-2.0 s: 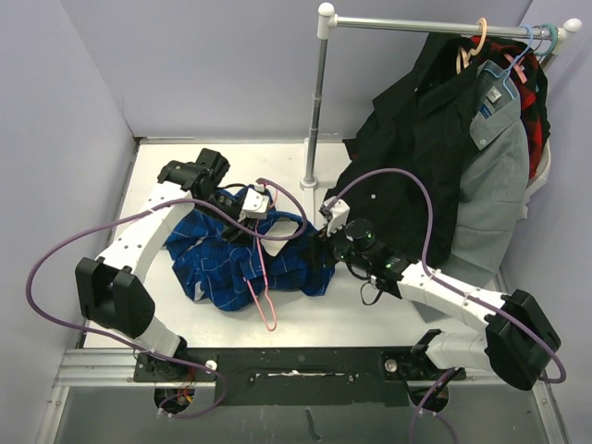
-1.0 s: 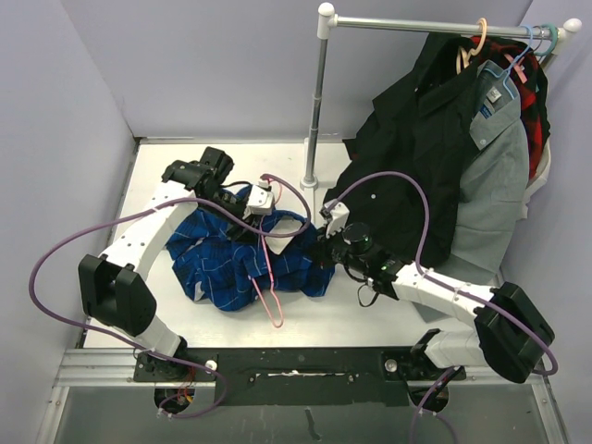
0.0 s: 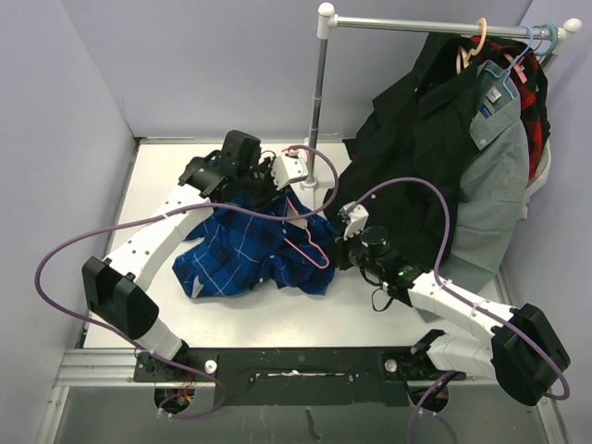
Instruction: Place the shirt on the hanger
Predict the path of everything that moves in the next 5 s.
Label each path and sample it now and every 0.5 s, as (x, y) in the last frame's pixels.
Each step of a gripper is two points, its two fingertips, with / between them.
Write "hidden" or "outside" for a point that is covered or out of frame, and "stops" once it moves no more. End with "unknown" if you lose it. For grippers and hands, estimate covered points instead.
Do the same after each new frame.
blue plaid shirt: (255, 242) (245, 226) (241, 220) (250, 233) (258, 239) (259, 240) (258, 243) (258, 244) (257, 246) stops
pink wire hanger: (288, 211) (277, 199) (275, 196) (279, 197) (278, 197) (278, 198) (280, 204) (281, 206) (283, 210) (286, 214) (287, 217)
robot's left gripper: (273, 189)/(276, 198) (262, 169)/(265, 177) (258, 153)/(261, 161) (268, 184)/(273, 192) (265, 190)/(270, 197) (270, 193)/(274, 200) (277, 198)/(280, 205) (277, 200)/(280, 208) (279, 205)/(282, 212) (287, 212)/(289, 220) (286, 216)/(288, 224)
robot's right gripper: (325, 249)/(326, 249) (325, 247)/(327, 246) (319, 248)/(320, 247) (297, 236)/(298, 236) (281, 219)/(282, 218) (282, 233)/(304, 216) (321, 245)/(341, 218) (315, 248)/(322, 238) (301, 249)/(305, 243) (292, 247)/(295, 242) (288, 242)/(288, 241)

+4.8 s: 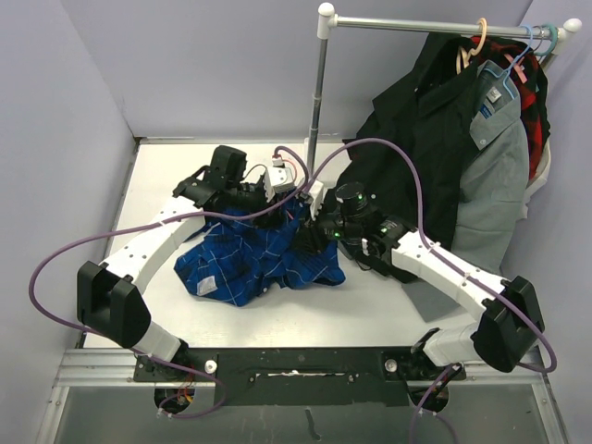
blue plaid shirt: (258, 249) (260, 252) (268, 264) (272, 264) (272, 261) (271, 260) (273, 261) (277, 262) (296, 254) (320, 240) (343, 215)
pink wire hanger: (286, 216) (290, 219) (296, 229) (299, 234) (300, 235) (302, 234) (306, 230) (312, 226) (333, 208) (358, 180) (379, 139)
robot's left gripper: (287, 215)/(289, 223) (288, 215)/(292, 239) (281, 223)/(280, 254) (241, 226)/(231, 258) (225, 193)/(216, 229) (199, 208)/(203, 237) (229, 204)/(228, 226) (241, 226)/(241, 226) (214, 195)/(214, 195) (208, 177)/(214, 193) (189, 152)/(213, 174)
robot's right gripper: (288, 244)/(290, 240) (294, 247)/(295, 246) (315, 256)/(316, 255) (318, 265)/(319, 264) (318, 265)/(319, 264) (319, 265)/(320, 263) (324, 260)/(325, 259) (330, 258)/(331, 257) (345, 247)/(346, 246) (378, 216)/(380, 215) (404, 178)/(406, 178)

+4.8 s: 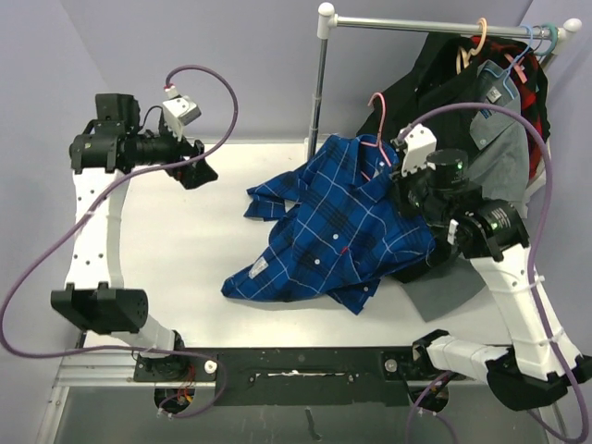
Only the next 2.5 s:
blue plaid shirt: (337, 225) (355, 198) (369, 175) (364, 177) (360, 185) (360, 185)
pink wire hanger: (373, 155) (390, 108) (403, 69) (396, 69) (388, 78) (388, 79)
robot's left gripper: (197, 153)/(217, 175) (185, 174)/(210, 189) (184, 179)/(209, 193) (186, 182)/(211, 195) (188, 184)/(211, 196) (160, 190)/(193, 196)
robot's right gripper: (391, 192)/(393, 191) (423, 139)/(425, 138) (413, 110)/(416, 110) (404, 102)/(406, 102) (379, 120)/(416, 112) (404, 100)/(453, 97)

